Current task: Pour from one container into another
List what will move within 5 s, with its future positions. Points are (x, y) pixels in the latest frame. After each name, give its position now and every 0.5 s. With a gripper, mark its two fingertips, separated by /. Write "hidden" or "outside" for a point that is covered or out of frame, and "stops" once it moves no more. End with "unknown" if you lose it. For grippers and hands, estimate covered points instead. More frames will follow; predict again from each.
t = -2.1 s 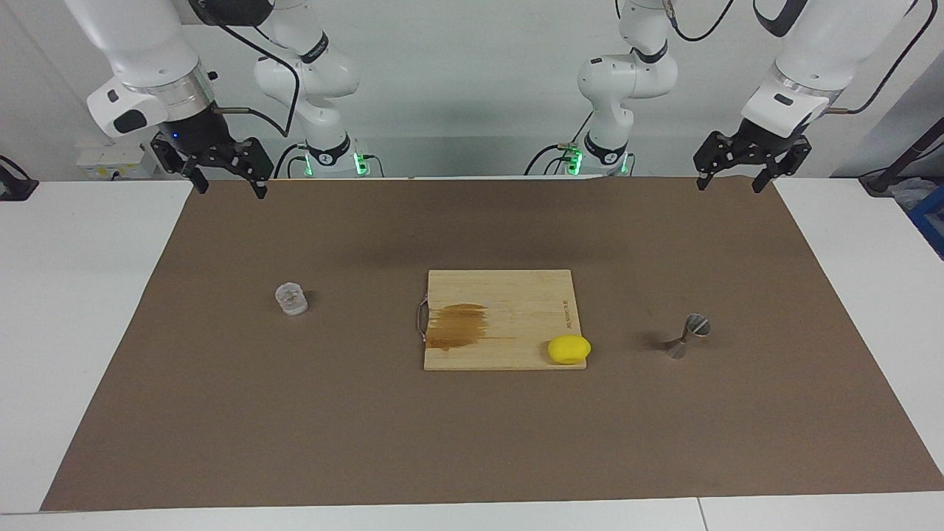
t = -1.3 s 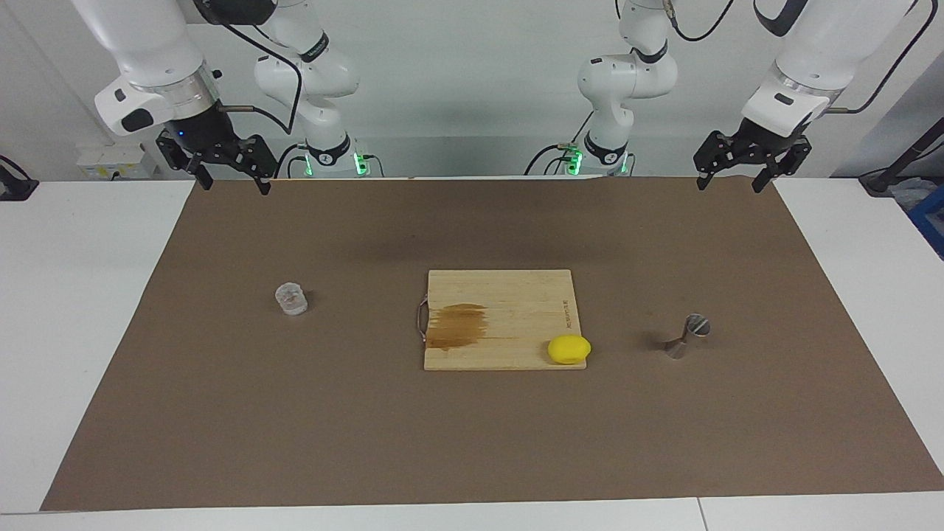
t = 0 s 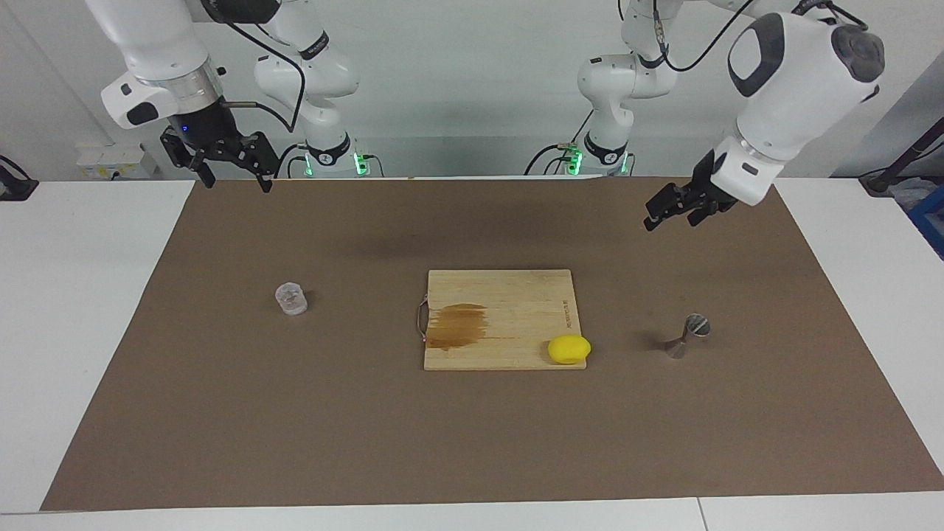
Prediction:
robot's left gripper: (651, 223)/(692, 219) (680, 284)/(687, 254) (733, 325)/(711, 284) (730, 337)/(703, 297) (715, 339)/(688, 301) (709, 338)/(684, 302) (701, 334)/(681, 306) (709, 338)/(687, 311) (710, 339)/(688, 312) (706, 338)/(686, 314) (700, 334)/(684, 315)
robot's right gripper: (212, 182)/(265, 187) (219, 186)/(270, 190) (220, 193)/(272, 197) (220, 214)/(271, 218) (221, 214)/(272, 219) (221, 214)/(272, 219) (227, 214)/(278, 218) stops

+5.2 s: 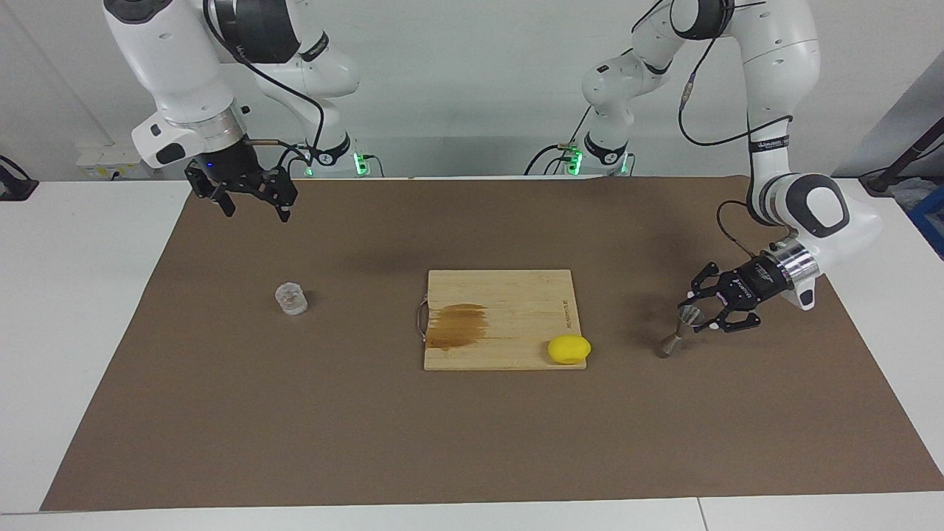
metal jigger: (680, 330) (662, 310) (592, 296) (531, 301) (479, 308) (464, 311) stops
robot's left gripper: (698, 331)/(683, 311) (678, 306)/(665, 285) (603, 290)/(593, 268) (540, 311)/(525, 289) (483, 310)/(470, 290) (466, 316)/(454, 296) (461, 316)/(449, 296) (472, 324)/(453, 291) (494, 329)/(476, 289) (536, 314)/(523, 275) (576, 291)/(586, 261)
robot's right gripper: (233, 212)/(284, 217) (231, 212)/(282, 218) (231, 212)/(281, 218) (230, 213)/(280, 218) (229, 213)/(280, 218) (221, 211)/(267, 224) (231, 225)/(255, 251) (240, 250)/(243, 285) (246, 280)/(240, 316) (262, 284)/(256, 318) (268, 290)/(261, 324)

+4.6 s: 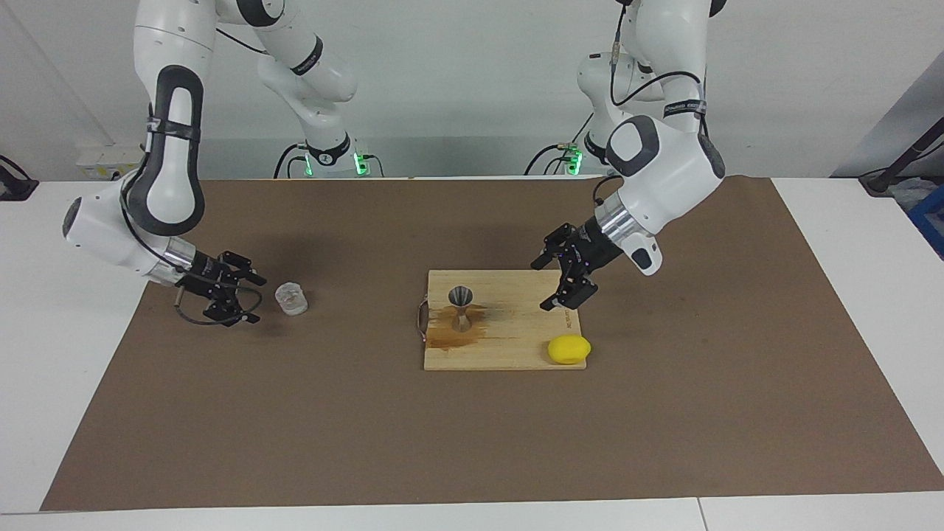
small clear glass: (291, 298) (291, 298) (291, 298) (291, 298) (294, 298) (294, 297) (322, 300) (353, 304) (375, 304) (413, 301) (432, 299)
robot's left gripper: (544, 309)/(534, 271) (592, 285)/(610, 260) (648, 228)/(696, 229) (685, 174)/(738, 176) (691, 182)/(743, 183) stops
robot's right gripper: (263, 285)/(257, 319) (272, 289)/(266, 322) (285, 286)/(281, 319) (293, 287)/(289, 319) (298, 296)/(296, 313) (299, 296)/(297, 314) (327, 301)/(324, 320) (358, 301)/(355, 322) (384, 303)/(380, 325) (414, 303)/(412, 324) (422, 302)/(423, 322)

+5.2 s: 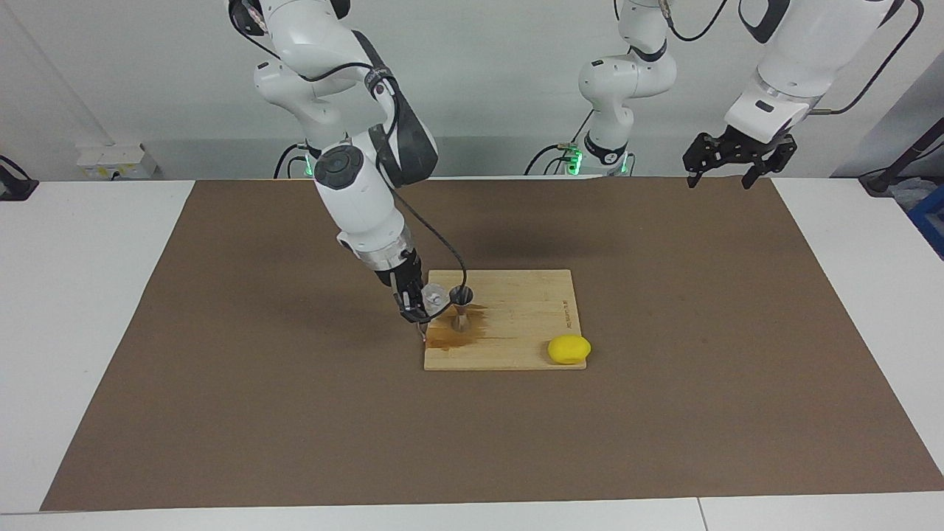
small clear glass: (434, 299) (437, 297) (438, 296) (438, 296) (438, 296) (438, 295) (435, 295) (423, 298) (390, 305) (331, 303) (302, 302)
robot's right gripper: (423, 301)/(425, 321) (425, 299)/(430, 318) (423, 299)/(430, 317) (427, 297)/(435, 314) (427, 297)/(436, 314) (426, 294)/(434, 311) (429, 292)/(435, 311) (413, 300)/(414, 320) (369, 311)/(368, 332) (322, 305)/(321, 323) (297, 301)/(297, 318)

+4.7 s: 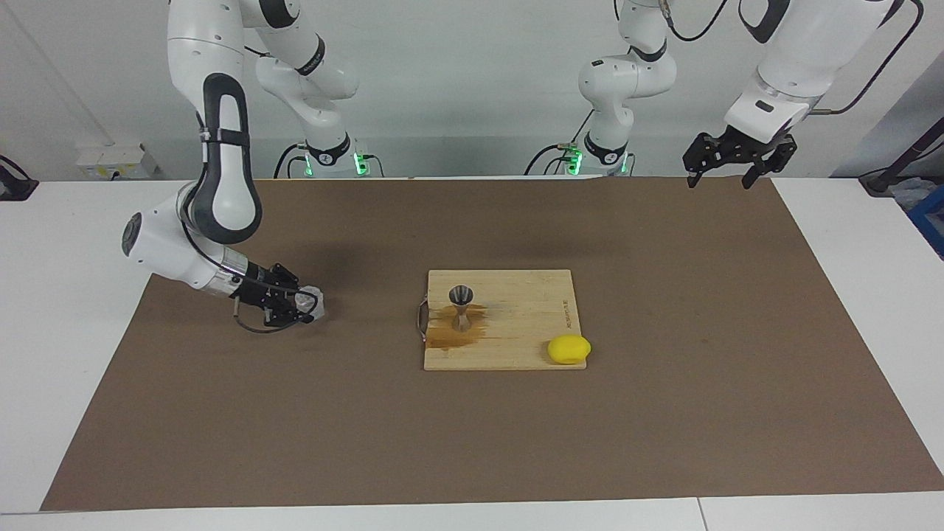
small clear glass: (310, 302) (297, 301) (289, 301) stops
robot's right gripper: (311, 302)/(311, 320) (294, 301)/(294, 318) (283, 292)/(281, 324) (252, 281)/(249, 311) (246, 265)/(267, 287) (280, 253)/(320, 262) (233, 209)/(283, 219) (227, 197)/(279, 206) stops

